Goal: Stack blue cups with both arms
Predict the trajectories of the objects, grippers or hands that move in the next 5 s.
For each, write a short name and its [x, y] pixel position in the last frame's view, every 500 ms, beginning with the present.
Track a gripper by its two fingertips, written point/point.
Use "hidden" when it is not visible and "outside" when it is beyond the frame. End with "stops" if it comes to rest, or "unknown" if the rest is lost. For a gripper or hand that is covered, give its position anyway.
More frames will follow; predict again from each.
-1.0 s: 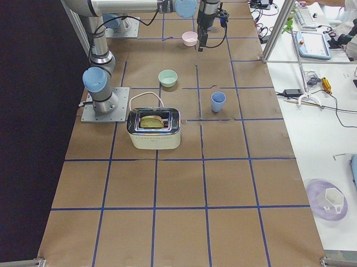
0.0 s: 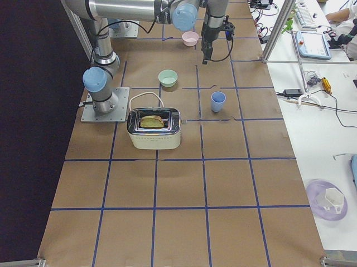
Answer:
blue cup: [218, 102] [218, 102] [218, 102] [218, 102] [218, 102] [219, 97] [220, 91] [217, 74] [210, 61] [203, 49] [205, 49]
blue cup: hidden hidden [209, 21] [209, 21] [209, 21] [210, 22] [210, 24] hidden hidden [212, 53] [212, 53]
right gripper: [205, 64]/[206, 60] [213, 85]/[214, 81] [220, 102]/[220, 97] [219, 106]/[219, 100] [218, 111]/[219, 104] [220, 103]/[220, 99] [222, 95]/[222, 92] [219, 76]/[219, 74] [211, 63]/[212, 61] [205, 50]/[205, 48] [206, 50]/[207, 48]
left gripper: outside outside outside outside [210, 24]/[210, 21] [211, 24]/[211, 21] [211, 24]/[211, 22] [213, 32]/[213, 30] [213, 43]/[213, 41] [213, 53]/[213, 51] outside

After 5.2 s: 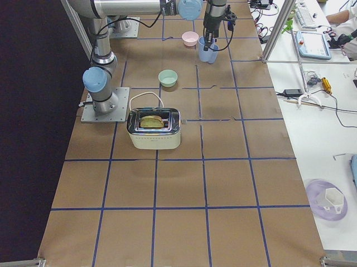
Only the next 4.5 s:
blue cup: [205, 50] [214, 39] [223, 28] [220, 33] [216, 38] [213, 42] [213, 46] stops
right gripper: [206, 51]/[207, 48] [214, 40]/[215, 38] [223, 29]/[223, 27] [220, 33]/[220, 31] [216, 38]/[217, 36] [214, 42]/[215, 40] [216, 41]/[217, 38] [213, 43]/[213, 39] [203, 47]/[204, 44] [195, 52]/[195, 48]

